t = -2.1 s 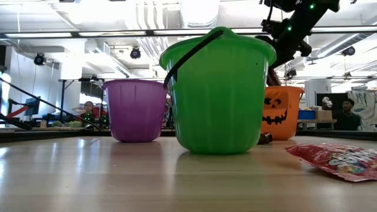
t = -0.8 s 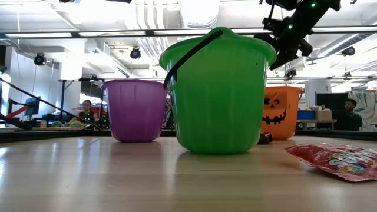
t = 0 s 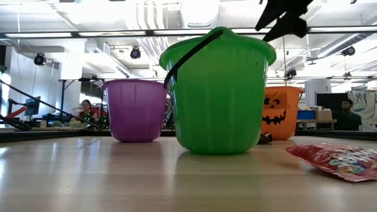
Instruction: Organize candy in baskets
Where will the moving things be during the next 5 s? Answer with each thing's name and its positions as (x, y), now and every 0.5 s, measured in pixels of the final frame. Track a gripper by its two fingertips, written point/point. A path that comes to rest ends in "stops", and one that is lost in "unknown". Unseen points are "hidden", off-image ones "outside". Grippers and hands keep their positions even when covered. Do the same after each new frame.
brown and gold wrapped candy: hidden hidden hidden hidden hidden hidden hidden hidden (307, 21) hidden (241, 3)
robot's left gripper: outside (133, 9)/outside (132, 3)/outside (134, 5)/outside stops
robot's right gripper: (257, 31)/(263, 41) (278, 12)/(282, 30) (338, 42)/(341, 56) outside outside outside outside outside (323, 40)/(321, 43) outside outside

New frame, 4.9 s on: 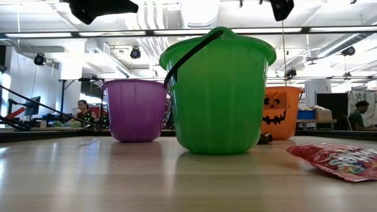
brown and gold wrapped candy: (242, 1) (240, 11) (237, 24) (236, 33) hidden hidden hidden hidden hidden hidden hidden
robot's right gripper: outside (238, 2)/(237, 7) (232, 35)/(232, 39) (228, 43)/(227, 50) (228, 31)/(228, 44) (241, 17)/(239, 34) (260, 13)/(258, 31) (354, 34)/(347, 56) outside (355, 115)/(327, 122) (340, 156)/(319, 154)

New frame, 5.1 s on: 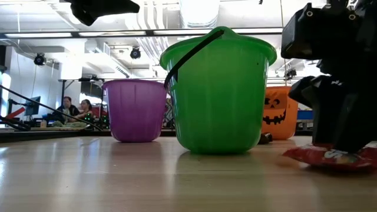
red Skittles packet: (333, 157) (316, 130) (335, 1) hidden hidden hidden hidden hidden hidden (158, 9) (140, 42)
robot's left gripper: (137, 8)/outside (138, 5)/outside outside outside outside outside outside outside outside outside (128, 52)/(129, 52)
robot's right gripper: (334, 156)/(318, 154) (312, 126)/(310, 126) outside outside outside outside outside outside outside outside outside

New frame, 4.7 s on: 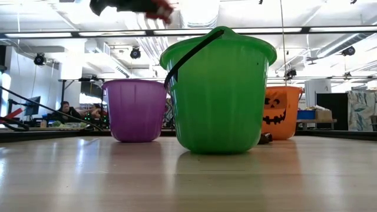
red Skittles packet: (158, 9) (128, 64) hidden hidden hidden hidden hidden hidden hidden hidden hidden
brown wrapped candy bar: (261, 138) (261, 138) (261, 138) (261, 138) (261, 138) (261, 138) (261, 138) (260, 139) (256, 139) (251, 138) (250, 138)
green plastic bucket: (219, 92) (219, 92) (219, 92) (219, 92) (219, 92) (219, 92) (219, 92) (218, 92) (215, 92) (207, 92) (207, 92)
robot's left gripper: (157, 7)/(157, 7) (123, 65)/(124, 64) (122, 66)/(126, 64) (135, 33)/(138, 29) (130, 15)/(132, 10) stops
robot's right gripper: outside outside (223, 9)/(231, 11) (261, 74)/(271, 77) (273, 103)/(285, 106) (269, 115)/(282, 122) (268, 123)/(281, 129) (266, 128)/(278, 133) (266, 135)/(273, 137) (272, 133)/(272, 133) (267, 113)/(267, 113)

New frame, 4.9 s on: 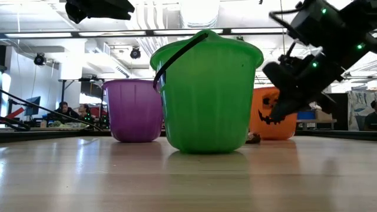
brown wrapped candy bar: (250, 138) (250, 138) (250, 138) (250, 138) (250, 138) (257, 138) (256, 139) (260, 140) (273, 140) (286, 140) (294, 140)
robot's right gripper: (272, 117)/(272, 117) (258, 120)/(258, 120) (261, 125)/(261, 125) (252, 124)/(252, 125) (256, 129)/(256, 129) (270, 137)/(270, 137) (262, 118)/(262, 118) (261, 135)/(261, 135) (294, 127)/(294, 128) (308, 125)/(308, 125) (300, 120)/(306, 122)

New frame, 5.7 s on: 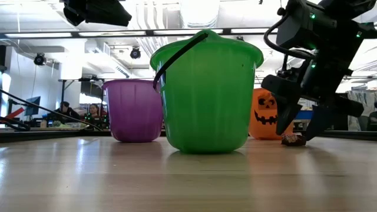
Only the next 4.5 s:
brown wrapped candy bar: (294, 140) (302, 137) (301, 106) (284, 59) (266, 52) (263, 53) (257, 57) (265, 78) (267, 80) (269, 82)
robot's left gripper: (127, 22)/(130, 18) (127, 23)/(130, 19) outside (124, 10)/(123, 9) (125, 2)/outside (114, 28)/(116, 23) (112, 27)/(115, 22) (112, 35)/(115, 31) (116, 38)/(119, 35) (118, 38)/(121, 34)
robot's right gripper: (279, 133)/(304, 138) (289, 140)/(303, 142) (311, 123)/(317, 124) (272, 50)/(274, 53) (259, 51)/(262, 54) (255, 53)/(259, 57) (248, 61)/(252, 65) (259, 78)/(263, 81) (266, 82)/(269, 83) (267, 83)/(271, 84)

